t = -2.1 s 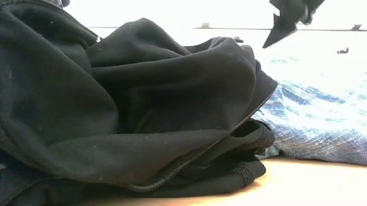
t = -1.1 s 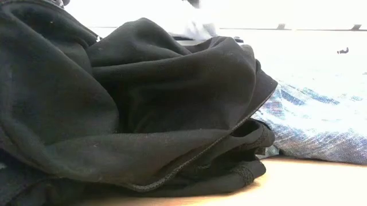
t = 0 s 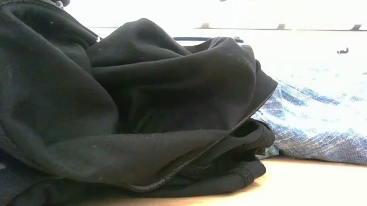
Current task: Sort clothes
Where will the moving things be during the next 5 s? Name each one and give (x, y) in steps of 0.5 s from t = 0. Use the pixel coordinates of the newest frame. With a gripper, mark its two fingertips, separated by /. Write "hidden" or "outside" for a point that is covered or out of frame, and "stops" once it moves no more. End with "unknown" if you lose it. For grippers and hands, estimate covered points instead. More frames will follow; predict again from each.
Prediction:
small black garment: hidden hidden hidden hidden (175, 24) (190, 11) (196, 27) hidden hidden hidden hidden
black underwear with lettered waistband: (123, 109) (123, 109) (123, 109) (120, 111) (109, 118) stops
robot's left gripper: (98, 54)/(99, 49) (97, 54)/(97, 49) (103, 28)/(100, 21) (102, 30)/(99, 23) (102, 29)/(100, 22) (102, 30)/(99, 23) (102, 31)/(99, 24) (98, 40)/(95, 33) (97, 79)/(97, 75) (109, 52)/(109, 52) (115, 17)/(115, 15)
robot's right gripper: (220, 1)/(220, 1) (215, 8)/(215, 10) (166, 41)/(168, 50) outside outside outside outside (226, 1)/(229, 5) outside/(253, 3) (257, 20)/(256, 26) (247, 33)/(246, 40)

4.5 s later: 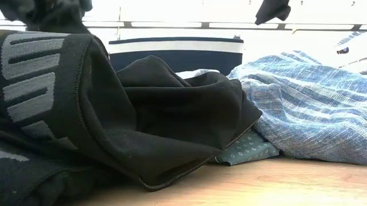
red sock: hidden hidden hidden hidden hidden hidden hidden hidden (123, 71) (157, 3) hidden
robot's left gripper: (109, 52)/(109, 52) (115, 17)/(115, 15) (106, 44)/(108, 35) (87, 90)/(91, 84) (105, 56)/(105, 56) (131, 42)/(131, 40) (149, 59)/(150, 53) (142, 83)/(143, 83) (140, 65)/(140, 65) outside (162, 9)/(164, 8)
robot's right gripper: (257, 20)/(256, 26) (247, 33)/(246, 40) (245, 32)/(243, 39) (244, 30)/(242, 37) stops

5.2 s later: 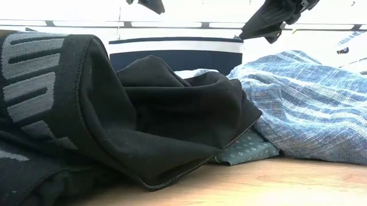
robot's left gripper: (158, 12)/(162, 11) outside outside (92, 21)/(82, 8) (97, 51)/(83, 39) (104, 67)/(91, 56) (88, 93)/(83, 89) (108, 10)/(107, 10) (78, 83)/(66, 73) (46, 80)/(44, 78) outside
robot's right gripper: (243, 32)/(241, 38) (245, 36)/(243, 42) (244, 35)/(242, 41) (245, 30)/(243, 36) (242, 23)/(240, 30) (242, 23)/(240, 30) (242, 23)/(239, 30) (240, 22)/(238, 29) (241, 21)/(238, 28) (241, 21)/(238, 28) (250, 11)/(245, 20)

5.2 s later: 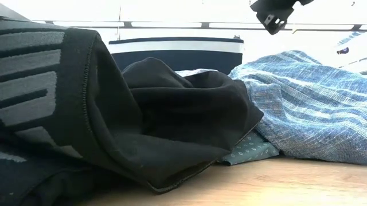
black underwear with lettered waistband: (109, 116) (109, 116) (109, 116) (109, 116) (109, 116) (102, 112) (147, 87) (178, 24) (182, 32) (186, 40) (186, 41)
robot's left gripper: outside outside outside (118, 3)/(118, 3) (120, 4)/(120, 4) outside outside outside (129, 6)/(129, 6) (129, 9)/(129, 8) (127, 12)/(127, 12)
robot's right gripper: outside/(253, 9) outside/(220, 4) (214, 51)/(202, 66) (195, 71)/(189, 80) (201, 66)/(193, 77) (186, 49)/(186, 50) outside outside (189, 2)/(189, 2) (187, 50)/(190, 53) (207, 6)/(211, 14)

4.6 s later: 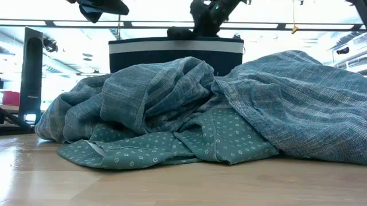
blue striped cloth: (225, 105) (225, 105) (225, 105) (225, 105) (225, 105) (225, 105) (225, 105) (225, 105) (224, 105) (217, 92) (214, 83)
robot's left gripper: (128, 11)/(128, 11) (127, 12)/(127, 12) (128, 11)/(128, 11) (127, 14)/(127, 14) (126, 14)/(126, 14) (126, 14)/(126, 14) (126, 13)/(126, 13) (124, 12)/(124, 12) (120, 8)/(120, 8) (116, 32)/(116, 32) (109, 29)/(109, 28)
robot's right gripper: (189, 45)/(192, 49) (207, 2)/(211, 11) (179, 46)/(180, 47) (188, 108)/(188, 108) (195, 73)/(195, 73) (222, 9)/(222, 10) (249, 13)/(247, 19) (220, 48)/(211, 55) (178, 88)/(173, 87) outside outside

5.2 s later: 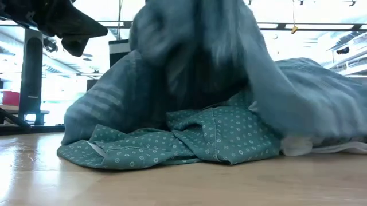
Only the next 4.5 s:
blue striped cloth: (213, 79) (208, 78) (202, 77) (203, 84) (203, 84) (203, 84) (203, 84) (202, 85) (176, 74) (150, 63)
robot's right gripper: outside outside outside (189, 49)/(190, 50) (201, 27)/(205, 33) outside (248, 9)/(248, 17) (227, 79)/(229, 84) (202, 11)/(202, 12) outside

